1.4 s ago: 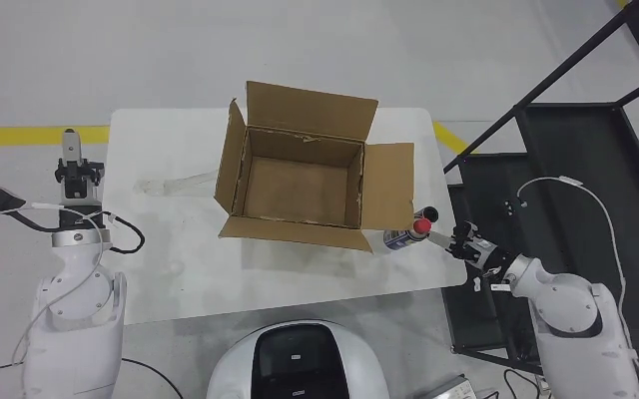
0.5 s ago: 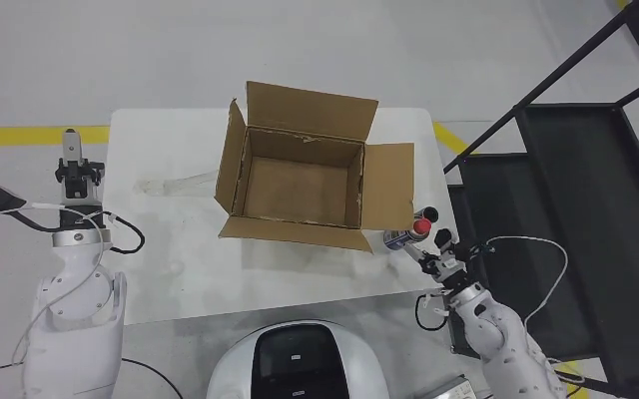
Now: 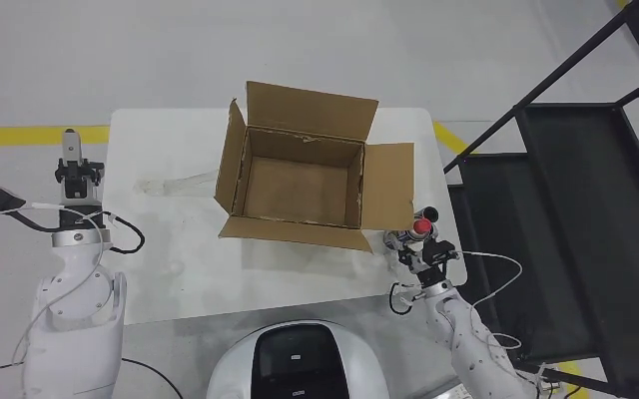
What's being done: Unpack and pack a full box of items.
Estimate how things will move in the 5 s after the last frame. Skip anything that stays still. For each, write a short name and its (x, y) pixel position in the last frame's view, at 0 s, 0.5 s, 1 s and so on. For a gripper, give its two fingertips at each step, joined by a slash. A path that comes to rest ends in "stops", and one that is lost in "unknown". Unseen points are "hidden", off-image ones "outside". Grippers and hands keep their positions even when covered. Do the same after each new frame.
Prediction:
WD-40 spray can: (405, 234) (433, 219) (461, 204) (458, 197) (406, 200) (394, 197) (366, 189) (316, 187) (303, 198) (305, 212) (306, 218)
robot's right gripper: (385, 237)/(425, 223) (397, 226)/(417, 220) (427, 213)/(448, 207) (469, 180)/(495, 171) (382, 216)/(402, 190) (370, 212)/(389, 187) (356, 203)/(374, 173) (314, 201)/(319, 171) (297, 214)/(299, 187) (306, 224)/(306, 201) (301, 239)/(301, 192)

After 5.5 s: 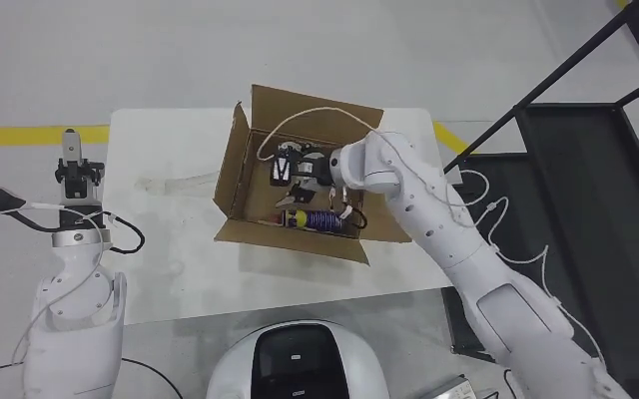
dark metal tube: hidden hidden (425, 216) (425, 216) (425, 216) (425, 216) (425, 216) (432, 210) (446, 198) (479, 162) (434, 155)
robot's right gripper: (279, 211)/(283, 149) (356, 203)/(387, 138) (400, 198)/(448, 154) (402, 201)/(447, 161) (439, 209)/(483, 196) (410, 219)/(454, 208) (411, 218)/(442, 210) (411, 212)/(432, 207) (430, 193)/(450, 190) (470, 153)/(493, 150) (421, 147)/(442, 133)

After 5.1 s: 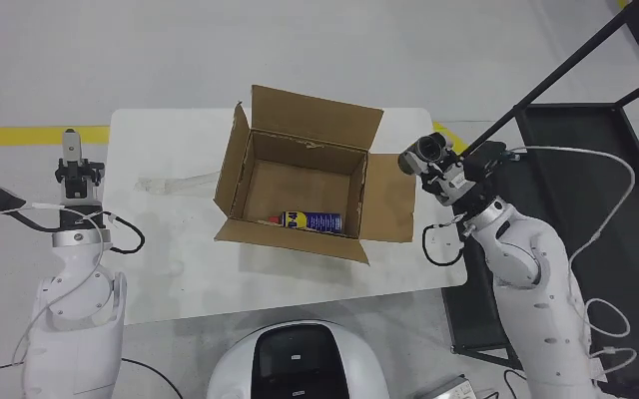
dark metal tube: (420, 155) (367, 161) (352, 158) (340, 158) (315, 166) (299, 178) (289, 182) (286, 186) stops
robot's right gripper: (403, 155)/(422, 139) (349, 166)/(364, 151) (334, 163)/(349, 147) (330, 161)/(346, 145) (296, 174)/(309, 156) (283, 189)/(293, 170) (269, 184)/(279, 166) (264, 184)/(275, 167) (262, 197)/(287, 157) (276, 198)/(289, 151) (325, 187)/(339, 127)

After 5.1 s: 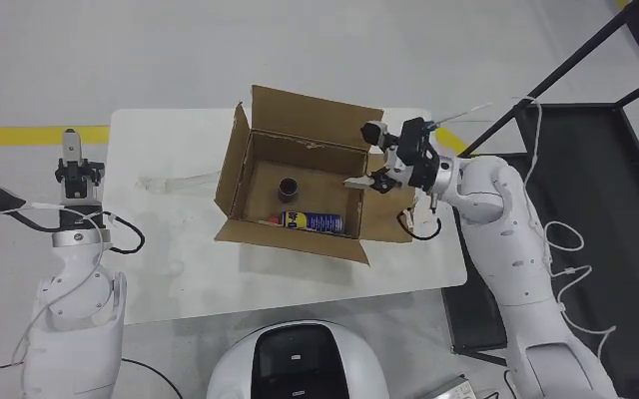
robot's right gripper: (344, 188)/(361, 127) (394, 210)/(424, 164) (405, 226)/(437, 197) (392, 231)/(429, 206) (387, 229)/(423, 205) (390, 226)/(419, 209) (398, 220)/(411, 212) (412, 208)/(422, 203) (419, 205)/(419, 205) (412, 211)/(428, 203) (397, 244)/(434, 216)

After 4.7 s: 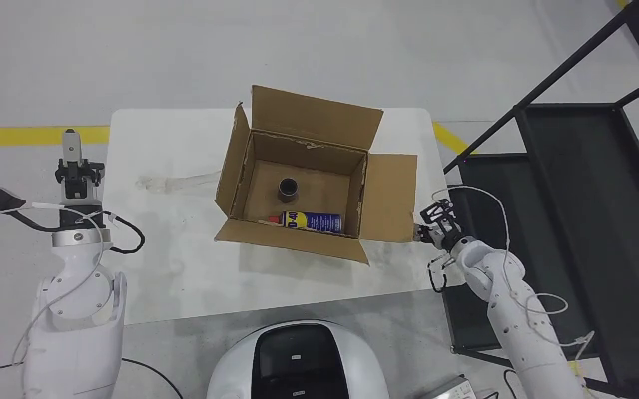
silver metal flange: (420, 231) (419, 231) (419, 231) (419, 231) (428, 222) (438, 188) (410, 155) (327, 178) (297, 190) (304, 197) (308, 200)
robot's right gripper: (404, 226)/(435, 206) (397, 242)/(436, 217) (399, 242)/(435, 222) (409, 237)/(428, 227) (413, 227)/(429, 219) (429, 187)/(448, 178) (384, 152)/(404, 133) (282, 193)/(289, 171) (293, 201)/(300, 185) (305, 204)/(311, 188) (301, 215)/(316, 179)

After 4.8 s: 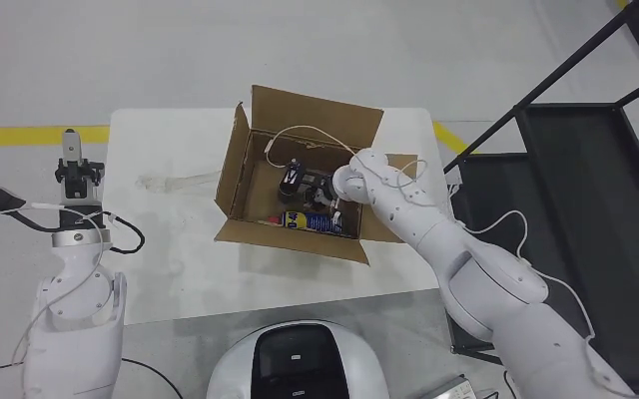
robot's right gripper: (303, 211)/(311, 189) (295, 202)/(313, 160) (306, 197)/(316, 136) (325, 216)/(340, 144) (325, 216)/(340, 144) (391, 162)/(406, 132) (464, 152)/(449, 165) (423, 185)/(418, 201) (413, 171)/(394, 183) (346, 197)/(345, 202) (335, 198)/(339, 203)

